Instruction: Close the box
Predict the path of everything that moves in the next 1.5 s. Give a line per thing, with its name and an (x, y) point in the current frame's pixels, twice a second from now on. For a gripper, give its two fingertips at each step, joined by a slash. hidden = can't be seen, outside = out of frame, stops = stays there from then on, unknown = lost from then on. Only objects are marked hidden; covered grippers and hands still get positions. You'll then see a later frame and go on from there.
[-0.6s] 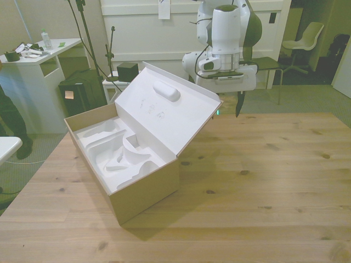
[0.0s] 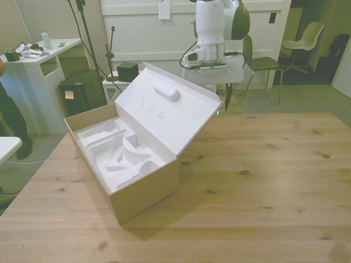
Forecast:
cardboard box with hinged lid: (142, 141) (138, 138) (131, 143) (123, 148)
gripper: (202, 111)/(225, 109) (170, 84)/(193, 83) (135, 82)/(155, 82) (104, 71)/(119, 71)

